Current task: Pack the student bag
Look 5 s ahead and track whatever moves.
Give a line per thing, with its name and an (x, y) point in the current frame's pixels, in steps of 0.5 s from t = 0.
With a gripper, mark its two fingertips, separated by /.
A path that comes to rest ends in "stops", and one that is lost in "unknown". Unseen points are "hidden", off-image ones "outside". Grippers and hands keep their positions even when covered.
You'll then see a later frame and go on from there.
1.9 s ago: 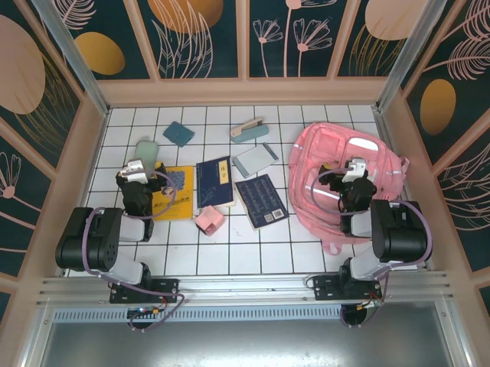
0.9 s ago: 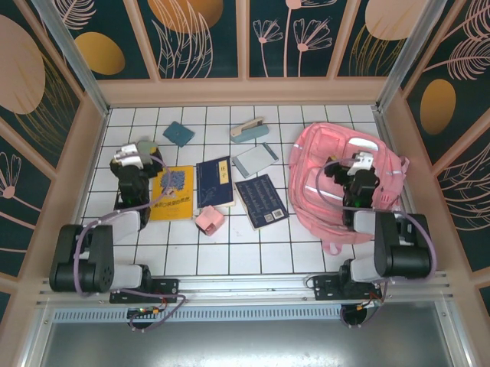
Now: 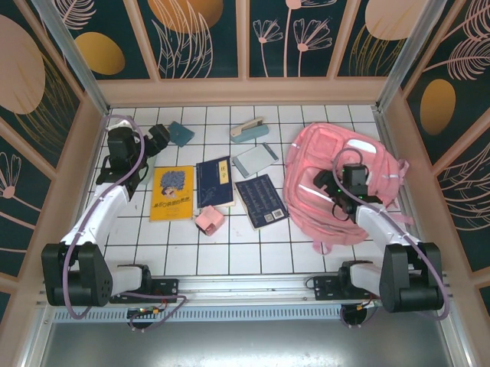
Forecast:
pink backpack: (341, 183) (314, 167) (311, 164) (311, 164) (308, 158) (299, 149) stops
yellow book: (172, 193) (163, 193) stops
navy notebook with yellow label: (214, 182) (201, 181) stops
navy book with QR codes: (262, 201) (240, 200) stops
grey-blue calculator: (255, 160) (247, 157) stops
robot's left gripper: (141, 143)/(161, 130) (182, 151)/(200, 143) (231, 171)/(247, 165) (251, 180)/(262, 176) (255, 162)/(256, 161) (244, 129)/(248, 128) (240, 139)/(251, 137) (288, 182)/(295, 184) (298, 195)/(302, 196) (304, 195)/(308, 197) (306, 195)/(311, 198)
robot's right gripper: (320, 179)/(339, 195) (285, 162)/(303, 176) (285, 147)/(305, 160) (345, 159)/(361, 175) (337, 180)/(346, 190) (309, 180)/(318, 189) (322, 178)/(331, 191) (326, 184)/(332, 195) (329, 184)/(334, 194) (327, 186)/(331, 195) (325, 185)/(328, 192)

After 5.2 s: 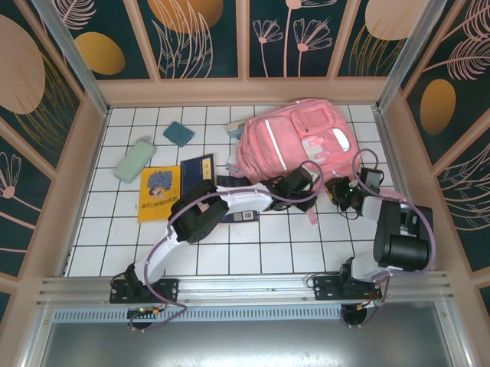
pink backpack: (298, 147) (298, 146) (298, 146) (298, 145) (299, 144) (302, 139) (303, 136) (304, 136) (309, 134) (309, 134) (310, 138)
blue and beige stapler: (247, 128) (247, 128) (247, 128) (247, 127) (246, 126) (245, 119) (245, 115) stops
robot's left gripper: (306, 195)/(312, 198) (308, 195)/(314, 198) (311, 194)/(312, 195) (305, 196)/(305, 196) (291, 186)/(292, 187) (290, 174)/(291, 174) (283, 174)/(285, 175) (282, 170)/(283, 170) (286, 162)/(286, 162) (288, 167)/(292, 168) (292, 169)/(294, 170)
robot's right gripper: (326, 185)/(328, 190) (326, 187)/(326, 187) (327, 186)/(327, 186) (327, 186)/(327, 186) (326, 182)/(326, 182) (325, 180)/(325, 180) (325, 177)/(325, 177) (321, 170)/(321, 170) (321, 174)/(321, 174) (322, 173)/(322, 173) (319, 170)/(319, 170)

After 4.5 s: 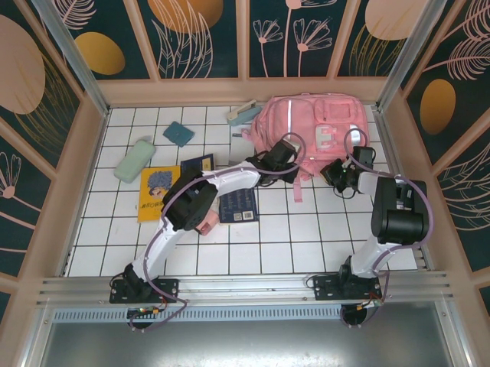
grey-blue calculator: (240, 151) (239, 151) (238, 151) (238, 151) (238, 151) (238, 151) (238, 151) (238, 151) (238, 152) (238, 152) (233, 166)
robot's left gripper: (290, 168)/(294, 169) (291, 169)/(292, 170) (282, 166)/(283, 167) (284, 162)/(286, 163) (300, 171)/(303, 173) (300, 177)/(303, 180) (299, 177)/(303, 180) (300, 177)/(300, 177) (285, 166)/(285, 167) (273, 162)/(274, 163) (294, 177)/(295, 177)
robot's right gripper: (322, 173)/(322, 173) (317, 170)/(317, 170) (314, 183)/(314, 183) (318, 177)/(318, 177) (318, 177)/(318, 177) (318, 177)/(318, 177) (318, 177)/(318, 177) (318, 176)/(318, 177) (322, 174)/(322, 174) (326, 173)/(326, 173) (336, 157)/(344, 170)

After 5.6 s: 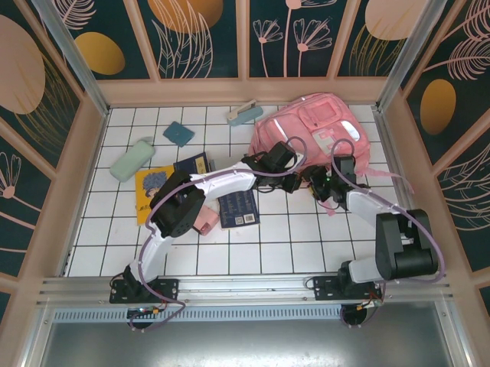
pink backpack: (310, 138) (314, 139) (321, 139) (320, 141) (314, 147) (314, 147) (314, 146) (318, 146) (317, 147) (319, 150) (320, 151)
robot's left gripper: (297, 183)/(298, 183) (292, 183)/(293, 183) (258, 152)/(259, 152) (275, 172)/(276, 173) (292, 186)/(292, 186) (291, 190)/(292, 190) (287, 188)/(288, 188) (269, 163)/(270, 163) (266, 157)/(267, 157) (277, 168)/(278, 169) (278, 173)/(279, 173)
robot's right gripper: (303, 174)/(309, 185) (309, 179)/(309, 179) (329, 175)/(329, 175) (343, 162)/(345, 166) (340, 164)/(350, 179) (307, 187)/(314, 201) (312, 190)/(312, 190) (337, 188)/(337, 189) (338, 173)/(346, 186) (300, 180)/(306, 193) (297, 183)/(301, 196)

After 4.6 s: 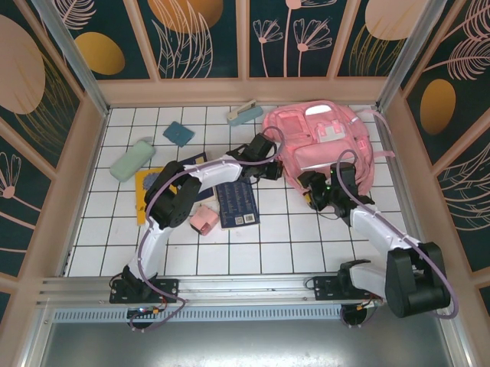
pink backpack: (320, 151) (320, 151) (321, 149) (320, 148) (316, 148) (314, 149) (314, 149) (312, 152) stops
grey-blue calculator: (232, 167) (232, 167) (232, 167) (232, 167) (232, 167) (232, 167) (232, 167) (230, 167) (226, 165) stops
robot's left gripper: (279, 171)/(279, 171) (278, 173)/(279, 173) (276, 167)/(276, 167) (272, 158)/(273, 158) (264, 147)/(264, 147) (257, 148)/(263, 149) (249, 151)/(259, 149) (262, 148)/(269, 146) (263, 135)/(270, 133) (253, 130)/(271, 127) (205, 132)/(232, 127)
robot's right gripper: (299, 180)/(304, 193) (298, 184)/(303, 197) (311, 187)/(311, 187) (303, 180)/(304, 180) (270, 169)/(271, 170) (283, 158)/(292, 164) (329, 166)/(336, 171) (316, 179)/(322, 183) (278, 185)/(284, 189) (274, 170)/(282, 174) (270, 156)/(279, 159)

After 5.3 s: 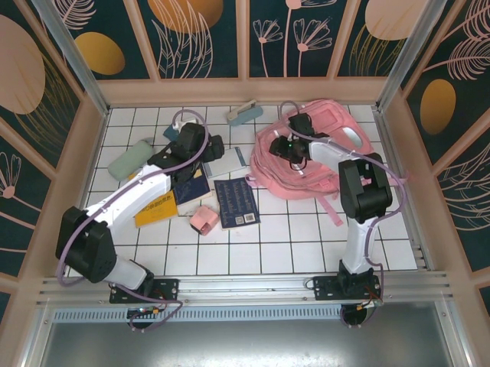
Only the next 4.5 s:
yellow book: (152, 195) (152, 195) (154, 194) (158, 192) (162, 193) (164, 193) (165, 192) (168, 187) (160, 176) (158, 151)
navy notebook with yellow label: (188, 178) (188, 178) (190, 177) (193, 175) (195, 174) (197, 173) (198, 171) (200, 167) stops
grey-blue calculator: (224, 162) (224, 162) (224, 162) (227, 161) (231, 159) (232, 158) (232, 157) stops
robot's left gripper: (188, 149)/(215, 142) (159, 172)/(184, 160) (145, 199)/(159, 185) (160, 198)/(170, 185) (148, 207)/(158, 193) (146, 215)/(157, 202) (153, 212)/(161, 202) (161, 200)/(167, 191) (160, 194)/(162, 192) (149, 159)/(151, 157)
robot's right gripper: (274, 151)/(285, 155) (274, 141)/(286, 148) (223, 150)/(236, 153) (205, 166)/(218, 168) (190, 177)/(200, 177) (181, 192)/(187, 191) (185, 190)/(189, 189) (188, 186)/(192, 186) (188, 188)/(195, 186) (228, 145)/(237, 144)

